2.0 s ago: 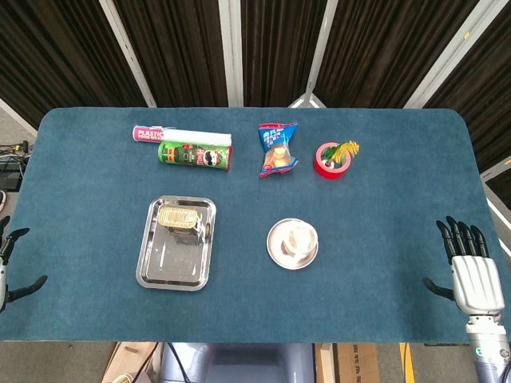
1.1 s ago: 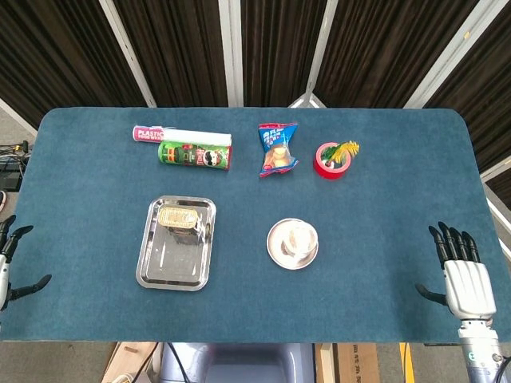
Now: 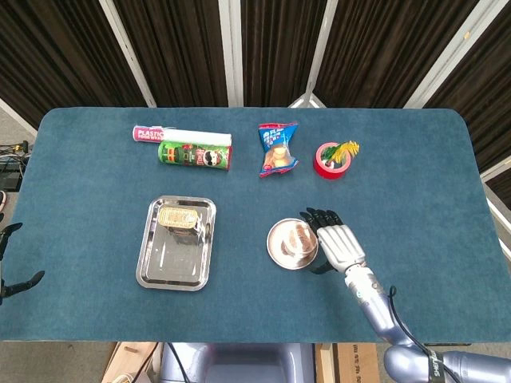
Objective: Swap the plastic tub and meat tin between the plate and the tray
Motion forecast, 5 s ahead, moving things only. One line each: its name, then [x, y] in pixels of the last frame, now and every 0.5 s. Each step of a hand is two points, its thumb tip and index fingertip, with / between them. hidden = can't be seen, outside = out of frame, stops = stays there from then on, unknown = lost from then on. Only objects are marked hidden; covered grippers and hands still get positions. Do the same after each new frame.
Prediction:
round clear plastic tub: [299, 240] [299, 240] [297, 239] [294, 238] [268, 235] [241, 229] stops
left robot hand: [44, 271]/[22, 224] [43, 271]/[21, 223] [42, 270]/[19, 223] [39, 269]/[15, 223] [36, 268]/[11, 223] [32, 268]/[7, 223] [28, 268]/[2, 223] [41, 269]/[19, 223] [82, 264]/[72, 216] [143, 246]/[149, 199] [171, 243]/[180, 200]
right robot hand: [311, 271]/[300, 212] [314, 269]/[303, 211] [303, 263]/[293, 212] [293, 257]/[285, 216] [265, 253]/[257, 215] [241, 248]/[229, 209] [244, 245]/[230, 197] [299, 253]/[292, 195] [376, 269]/[383, 211] [397, 279]/[410, 221] [404, 278]/[420, 222]

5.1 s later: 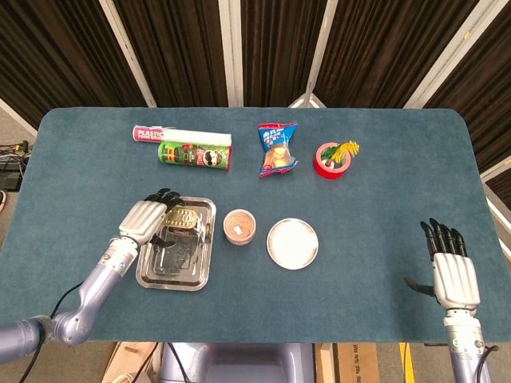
gold-lidded rectangular meat tin: [179, 219] [179, 221] [181, 224] [199, 230] [229, 248] [237, 259] stops
left robot hand: [175, 243]/[184, 201] [175, 236]/[187, 206] [178, 237]/[187, 208] [198, 242]/[206, 213] [224, 260]/[235, 229] [233, 272]/[244, 240] [233, 279]/[244, 247] [232, 269]/[243, 235] [233, 247]/[241, 207] [239, 241]/[245, 201] [241, 244]/[249, 209]
right robot hand: [405, 278]/[421, 222] [402, 278]/[418, 223] [402, 278]/[418, 222] [403, 277]/[420, 222] [409, 276]/[429, 220] stops

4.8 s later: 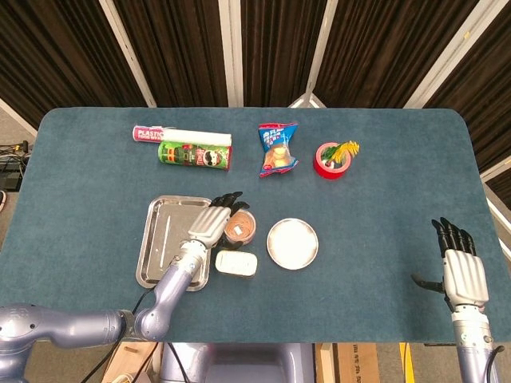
round clear plastic tub: [240, 227] [239, 228] [225, 221] [186, 223] [179, 238] [174, 245] stops
left robot hand: [242, 243]/[249, 207] [240, 245]/[248, 211] [228, 238]/[234, 203] [189, 241]/[195, 204] [181, 254]/[189, 217] [173, 262]/[184, 219] [125, 257]/[125, 207] [74, 269]/[62, 220] [60, 272]/[43, 223] [54, 270]/[38, 223] [53, 268]/[34, 224]
right robot hand: [411, 275]/[432, 220] [410, 275]/[430, 220] [408, 276]/[427, 221] [405, 277]/[424, 222] [405, 277]/[423, 222] [405, 277]/[425, 222] [384, 281]/[393, 223] [324, 289]/[316, 229] [283, 293]/[272, 234] [259, 291]/[252, 235] [248, 287]/[244, 243]

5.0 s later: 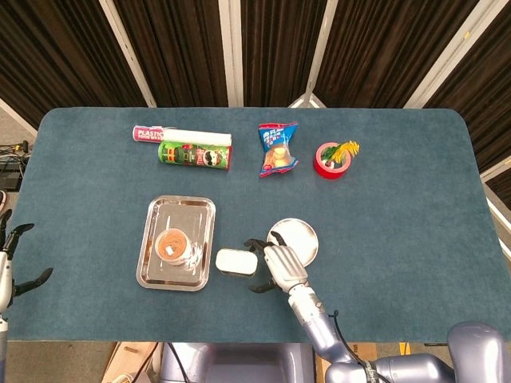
gold-lidded rectangular meat tin: [237, 263] [237, 263] [238, 259] [237, 256] [253, 240] [277, 235] [289, 236] [294, 241] stops
left robot hand: [53, 268]/[34, 224] [49, 266]/[28, 224] [46, 265]/[25, 224] [45, 264]/[22, 223] [42, 263]/[20, 223] [43, 263]/[20, 223] [44, 263]/[22, 223] [44, 263]/[22, 224] [46, 264]/[25, 224] [49, 274]/[32, 232] [51, 279]/[36, 237]
right robot hand: [248, 287]/[244, 243] [243, 280]/[242, 247] [238, 273]/[242, 244] [235, 269]/[242, 242] [252, 255]/[259, 226] [278, 250]/[283, 221] [287, 248]/[295, 223] [293, 253]/[296, 226] [315, 255]/[320, 199] [371, 267]/[376, 212] [404, 274]/[410, 219]

